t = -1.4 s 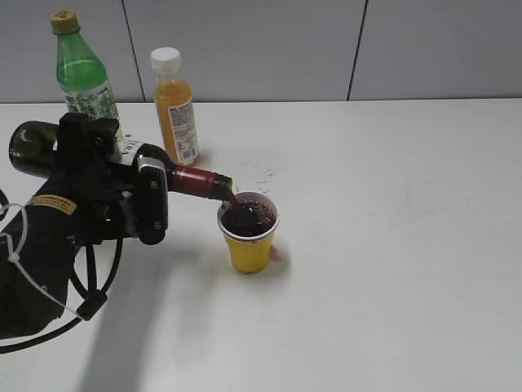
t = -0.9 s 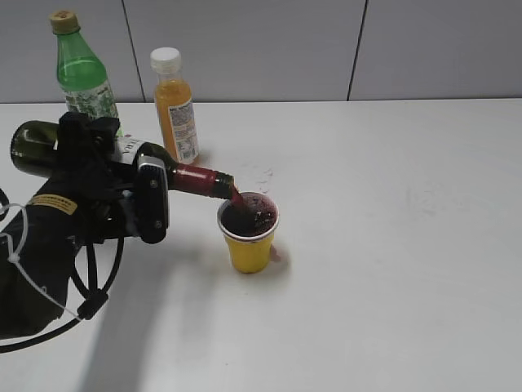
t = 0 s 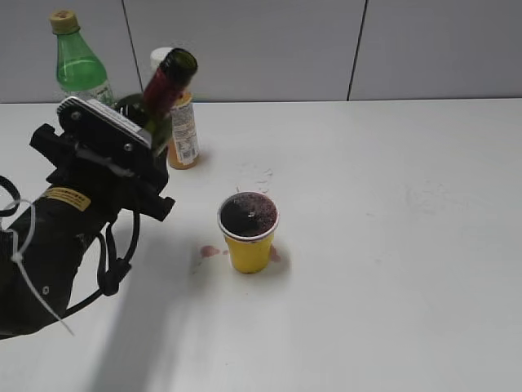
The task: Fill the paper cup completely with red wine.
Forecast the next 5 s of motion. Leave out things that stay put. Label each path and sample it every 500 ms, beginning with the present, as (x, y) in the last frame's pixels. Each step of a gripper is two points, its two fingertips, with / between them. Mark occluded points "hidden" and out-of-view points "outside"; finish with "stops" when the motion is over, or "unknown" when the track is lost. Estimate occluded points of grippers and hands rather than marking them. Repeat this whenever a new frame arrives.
dark green wine bottle: (130, 140) (144, 117) (174, 91) (203, 93) (222, 114) (227, 129) (227, 127) (228, 127) (229, 129) stops
robot's left gripper: (108, 122)/(150, 151) (146, 113)/(187, 132) (181, 72)/(214, 92) (215, 86)/(244, 107) (234, 98)/(261, 119) (231, 123)/(257, 142) (231, 122)/(257, 140) (231, 101)/(260, 120) (227, 57)/(259, 77) outside outside

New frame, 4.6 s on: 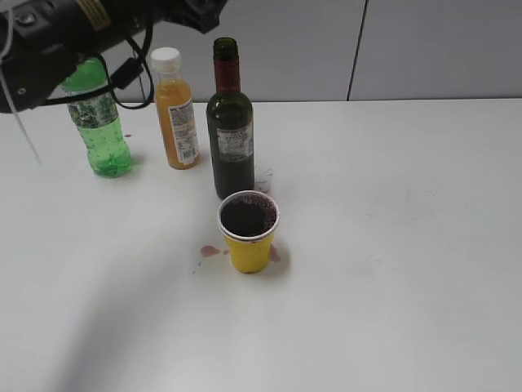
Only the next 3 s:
robot's left gripper: outside outside outside/(34, 104) outside outside outside outside

